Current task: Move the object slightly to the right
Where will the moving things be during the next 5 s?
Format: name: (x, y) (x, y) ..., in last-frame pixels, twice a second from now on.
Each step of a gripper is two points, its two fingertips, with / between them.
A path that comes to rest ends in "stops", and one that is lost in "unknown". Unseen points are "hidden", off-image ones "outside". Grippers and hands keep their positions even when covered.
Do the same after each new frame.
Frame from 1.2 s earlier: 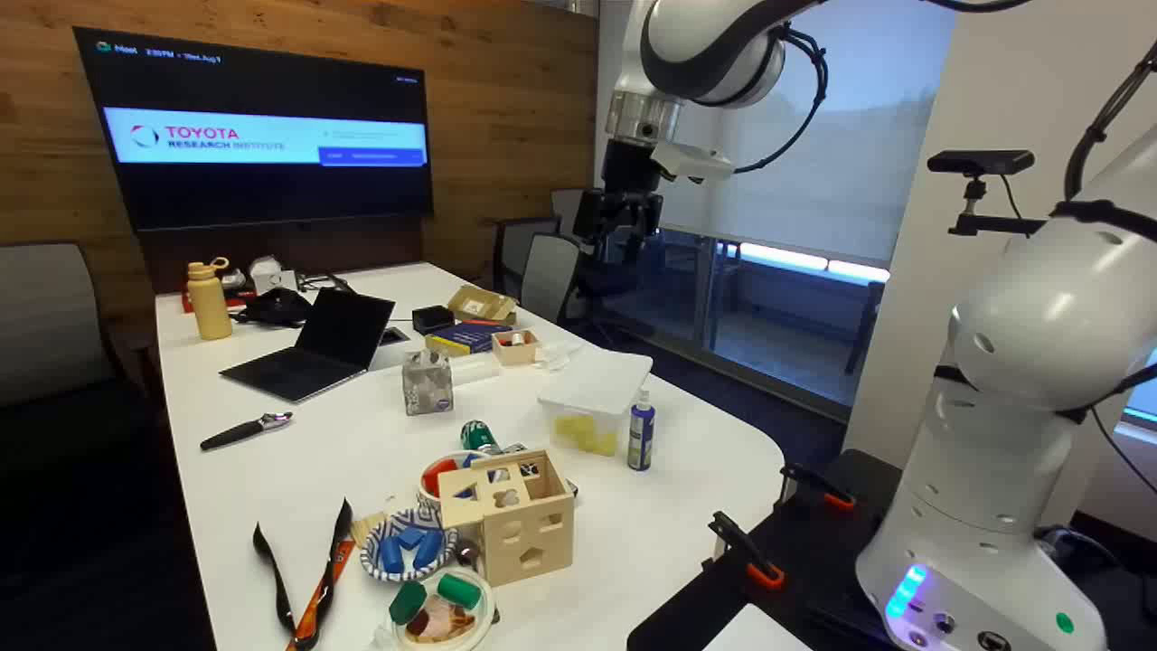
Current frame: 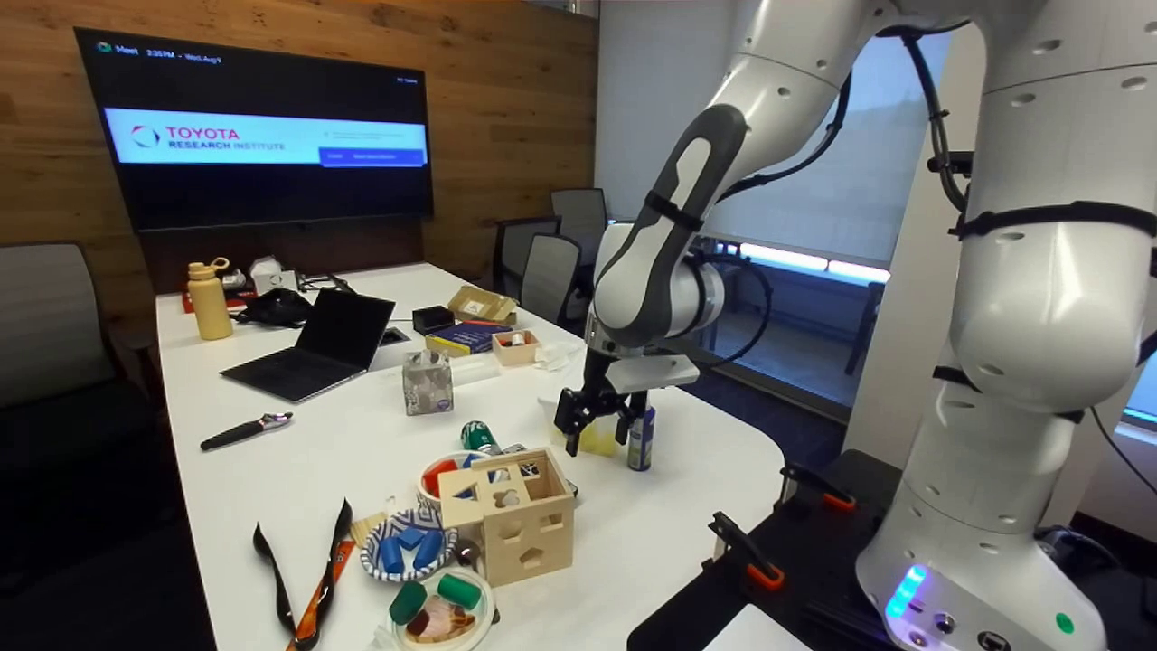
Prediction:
wooden shape sorter box: (517, 517) (517, 517) (519, 517) (527, 514) (562, 497) (618, 476) (654, 459) (667, 459) stops
gripper: (618, 439)/(573, 450) (597, 469)/(553, 480) (587, 486)/(559, 494) (574, 497)/(567, 499) (610, 481)/(603, 482) (665, 464)/(658, 464) (701, 450)/(694, 450) (716, 454)/(709, 455) (711, 452)/(704, 451) (718, 451)/(688, 447) (714, 426)/(669, 425)

